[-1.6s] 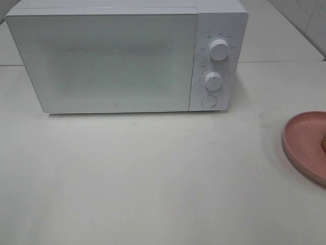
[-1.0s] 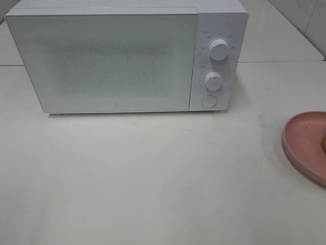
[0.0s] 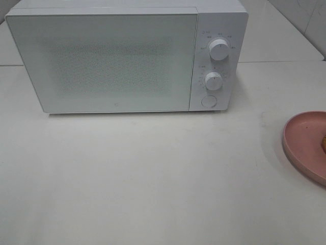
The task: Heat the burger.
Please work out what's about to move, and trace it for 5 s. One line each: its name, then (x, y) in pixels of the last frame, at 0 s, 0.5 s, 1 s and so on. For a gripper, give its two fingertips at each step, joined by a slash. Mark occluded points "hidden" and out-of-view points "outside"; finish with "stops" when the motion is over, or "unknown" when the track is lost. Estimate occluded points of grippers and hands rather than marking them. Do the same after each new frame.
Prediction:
black robot gripper: outside outside (308, 50)/(307, 59) (294, 46)/(292, 55) (266, 51)/(263, 64) (247, 67)/(242, 89) (236, 83)/(228, 102) (224, 98)/(213, 115) (228, 97)/(223, 112) (235, 101)/(238, 121) (228, 117)/(231, 128)

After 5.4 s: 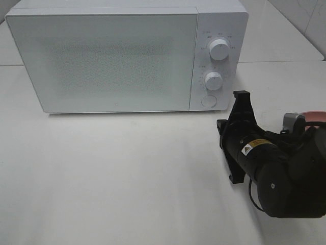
white microwave door: (109, 62) (109, 62) (109, 62) (109, 62) (109, 62) (103, 71) (88, 92) (77, 104) stops
black robot gripper: (219, 121)/(221, 133) (213, 111)/(214, 119) (209, 104)/(210, 110) (208, 102)/(209, 107) (207, 101)/(208, 105) (207, 100)/(208, 104) (207, 100)/(208, 104) (206, 100)/(207, 105) (206, 107)/(207, 113) (207, 118)/(208, 122) (225, 131)/(227, 133)

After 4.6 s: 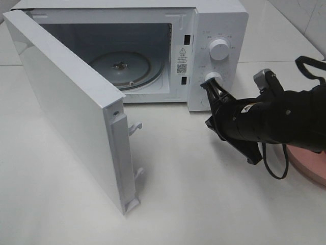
black robot gripper: (207, 120)/(208, 124) (230, 133)/(232, 136) (252, 146)/(255, 148) (270, 142)/(293, 140) (273, 143)/(321, 136) (269, 150)/(318, 142) (265, 157)/(310, 149) (273, 158)/(303, 151) (283, 157)/(296, 152) (287, 159)/(295, 153) (291, 160)/(298, 154)

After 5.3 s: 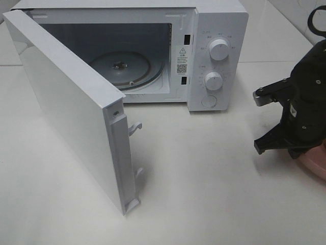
pink plate: (325, 143) (325, 140) hidden (325, 134) (314, 139) (296, 137) (268, 138) (253, 139) (234, 131) (222, 129) (212, 130)
burger: (325, 140) hidden hidden hidden (324, 118) (307, 114) (268, 111) (247, 110) (226, 100) (209, 100) (197, 102)
black robot gripper: (294, 158)/(301, 152) (305, 164)/(311, 158) (315, 166)/(321, 159) (318, 164)/(323, 154) (320, 151)/(324, 140) (317, 135)/(322, 123) (293, 131)/(296, 119) (278, 130)/(280, 119) (256, 119)/(257, 107) (245, 114)/(245, 103) (241, 112)/(241, 101)

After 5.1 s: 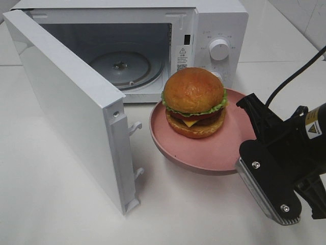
pink plate: (210, 131) (210, 130) (198, 120) (171, 114) (153, 103) (144, 100) (137, 98) (130, 91) (124, 83) (119, 75) (117, 70)
burger: (195, 103) (194, 102) (184, 93) (158, 90) (143, 80) (136, 79) (129, 79) (123, 73) (118, 64) (113, 56) (111, 50)
black robot gripper: (240, 111)/(240, 101) (241, 110)/(241, 99) (227, 101)/(227, 90) (195, 95)/(194, 85) (176, 82)/(175, 72) (165, 77)/(164, 68) (156, 76)/(154, 67) (148, 71)/(146, 61) (140, 64)/(138, 55) (133, 59)/(132, 49) (129, 55)/(128, 47)

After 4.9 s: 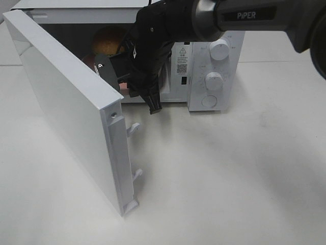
black robot gripper: (130, 56)/(128, 47) (126, 53)/(125, 45) (125, 53)/(123, 45) (125, 67)/(126, 39) (134, 93)/(136, 34) (148, 105)/(150, 37) (170, 115)/(173, 42) (195, 125)/(202, 48) (220, 138)/(238, 64) (253, 156)/(279, 119) (294, 182)/(321, 153)

